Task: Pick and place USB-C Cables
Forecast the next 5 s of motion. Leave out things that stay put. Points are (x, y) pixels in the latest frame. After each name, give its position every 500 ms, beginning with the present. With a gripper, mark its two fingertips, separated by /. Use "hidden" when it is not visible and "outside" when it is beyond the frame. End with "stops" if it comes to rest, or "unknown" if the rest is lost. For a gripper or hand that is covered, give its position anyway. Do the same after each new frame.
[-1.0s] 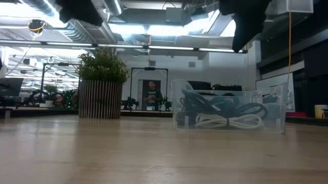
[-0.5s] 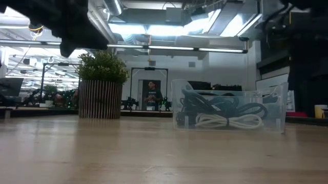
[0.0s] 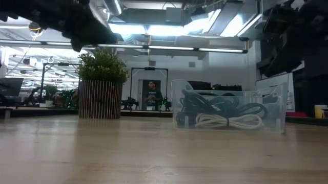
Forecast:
robot's left gripper: (116, 42)/(116, 39) (120, 42)/(121, 39) (106, 51)/(106, 48) (97, 46)/(96, 43) (87, 49)/(86, 47) (84, 48)/(82, 46) stops
robot's right gripper: (268, 71)/(264, 77) (278, 45)/(271, 54) (295, 21)/(283, 33) (296, 17)/(284, 28) (304, 14)/(290, 25) (307, 25)/(292, 35) (303, 20)/(287, 27) (274, 40)/(265, 46) (271, 51)/(262, 56) stops

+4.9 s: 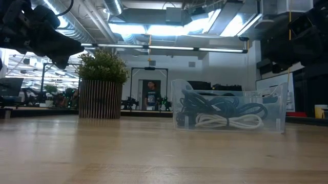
robot's right gripper: (271, 50)/(262, 55) (273, 40)/(264, 46) (274, 36)/(265, 42) stops

